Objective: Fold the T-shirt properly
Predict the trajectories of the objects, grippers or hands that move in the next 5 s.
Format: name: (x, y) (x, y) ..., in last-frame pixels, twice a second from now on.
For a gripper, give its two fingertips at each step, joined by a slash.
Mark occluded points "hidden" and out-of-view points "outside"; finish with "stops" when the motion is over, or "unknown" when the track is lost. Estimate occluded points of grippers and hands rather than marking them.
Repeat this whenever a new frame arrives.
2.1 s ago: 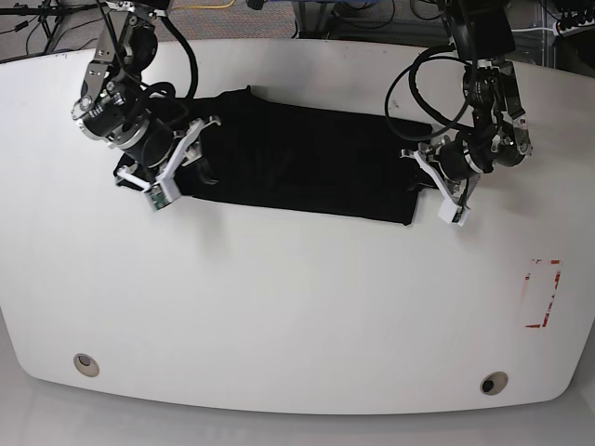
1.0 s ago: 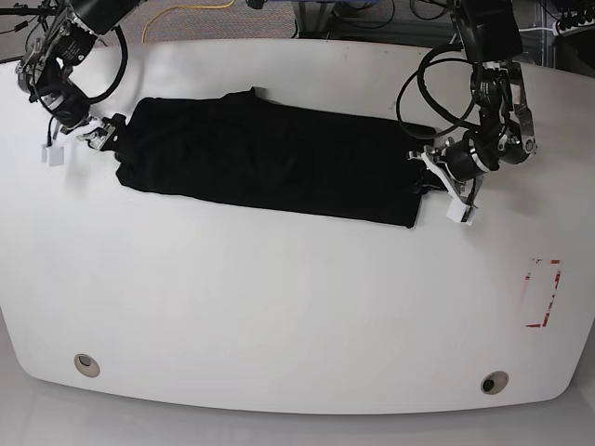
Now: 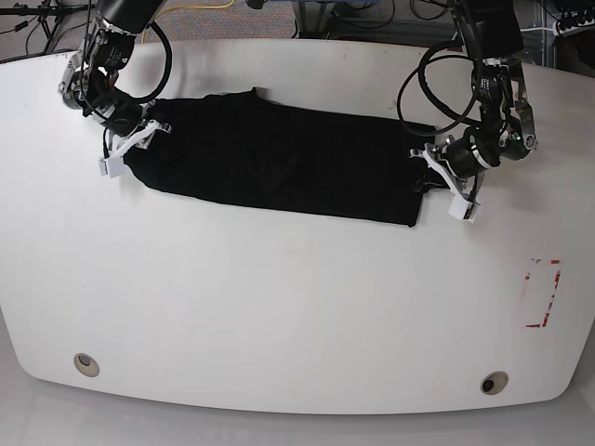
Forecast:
black T-shirt: (277, 158) (273, 160) (307, 166) (340, 172) (344, 170) (348, 168) stops
robot's left gripper: (415, 189)/(410, 188) (413, 188)/(407, 187) (411, 189)/(405, 188) (406, 190)/(401, 189) (405, 190)/(400, 189) (405, 189)/(399, 188) (405, 189)/(398, 188) (406, 186)/(387, 182) (494, 227)/(473, 224) outside (486, 197)/(463, 191)
robot's right gripper: (176, 160)/(173, 159) (168, 169)/(165, 169) (248, 186)/(244, 187) (324, 203)/(320, 205) (355, 199)/(351, 201) (380, 201)/(371, 206) (404, 189)/(367, 215) (375, 190)/(336, 221) (339, 184)/(300, 212) (362, 164)/(323, 198) (318, 234)/(310, 241)

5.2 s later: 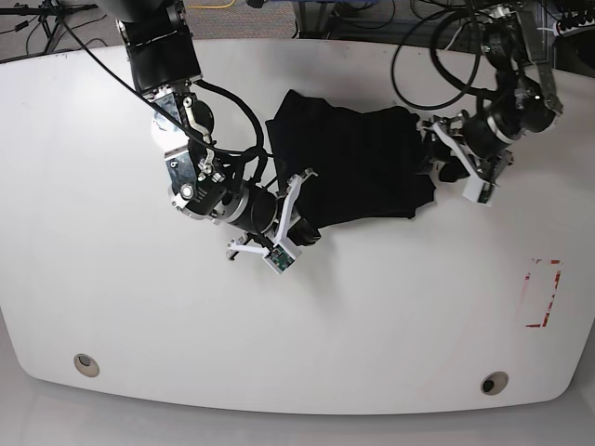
black T-shirt: (351, 164) (356, 166) (361, 168) (378, 179) (389, 177) (390, 177) (389, 177) (401, 186) (446, 207) (535, 207) (571, 185)
robot's left gripper: (440, 186)/(417, 179) (389, 163)/(374, 159) (411, 193)/(398, 189) (420, 222)/(407, 216) (435, 254)/(420, 246) (416, 259)/(399, 250) (397, 220)/(373, 216) (403, 194)/(382, 193) (457, 213)/(438, 208) (548, 206)/(531, 203) (584, 186)/(569, 181)
robot's right gripper: (316, 241)/(314, 243) (305, 229)/(303, 231) (293, 193)/(292, 194) (311, 155)/(309, 156) (342, 136)/(340, 138) (305, 170)/(303, 172) (244, 205)/(242, 206) (235, 209)/(233, 210) stops

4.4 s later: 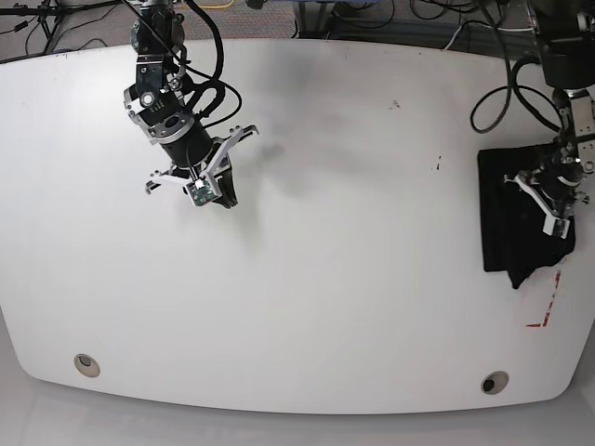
black T-shirt: (528, 212) (564, 190) (593, 168) (593, 151) stops
robot's left gripper: (534, 211)/(517, 207) (581, 190)/(565, 185) outside/(581, 168) (587, 228)/(570, 217) (507, 231)/(486, 224) (455, 118)/(432, 113) (423, 16)/(401, 9) outside outside outside (428, 9)/(412, 8)
robot's right gripper: (231, 207)/(229, 208) (231, 207)/(229, 208) (232, 200)/(230, 201) (222, 200)/(220, 201) (180, 186)/(178, 187) (179, 105)/(177, 105) (182, 22)/(180, 22) outside outside outside (216, 4)/(214, 4)

